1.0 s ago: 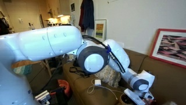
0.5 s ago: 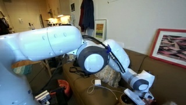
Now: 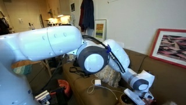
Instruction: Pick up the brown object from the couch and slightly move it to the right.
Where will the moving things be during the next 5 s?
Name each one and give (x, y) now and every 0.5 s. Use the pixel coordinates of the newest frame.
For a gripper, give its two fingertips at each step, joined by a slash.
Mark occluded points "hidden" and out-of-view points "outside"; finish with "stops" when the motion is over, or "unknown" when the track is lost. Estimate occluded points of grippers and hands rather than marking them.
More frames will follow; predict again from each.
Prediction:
brown round container: (127, 102) (126, 102) (125, 102) (123, 101) (122, 101) (125, 101) (127, 102) (137, 104) hidden hidden hidden

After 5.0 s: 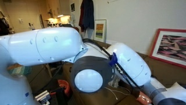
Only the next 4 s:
gripper: outside outside outside outside/(166, 101) outside/(167, 92) (185, 100)/(166, 90) stops

